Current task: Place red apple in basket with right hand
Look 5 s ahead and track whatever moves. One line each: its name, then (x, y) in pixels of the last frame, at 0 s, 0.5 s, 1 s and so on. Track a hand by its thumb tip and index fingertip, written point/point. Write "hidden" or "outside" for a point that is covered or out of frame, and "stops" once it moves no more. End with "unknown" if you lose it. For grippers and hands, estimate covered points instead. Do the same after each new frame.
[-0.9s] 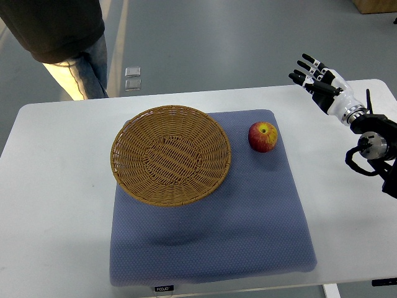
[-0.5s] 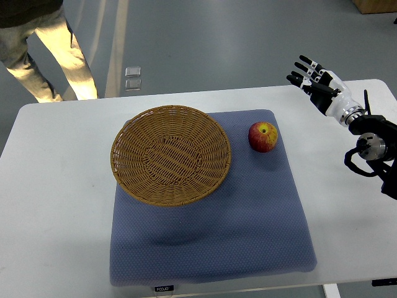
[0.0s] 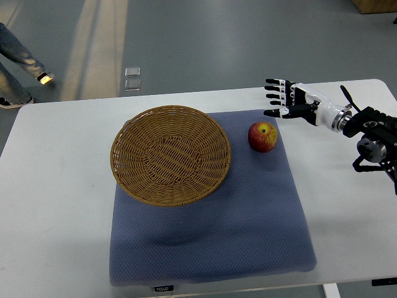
red apple: (263, 137) (263, 137) (263, 137) (263, 137) (245, 112) (220, 98) (176, 122) (184, 138) (186, 143) stops
black and white robot hand: (265, 113)/(266, 81) (257, 127)/(247, 91) (261, 144)/(243, 108) (265, 151)/(246, 119) (247, 127)/(229, 97) (222, 112)/(204, 86) (180, 136)/(158, 112) (187, 147)/(165, 122) (200, 122)/(180, 83) (259, 82)/(268, 49) (282, 78)/(298, 53)

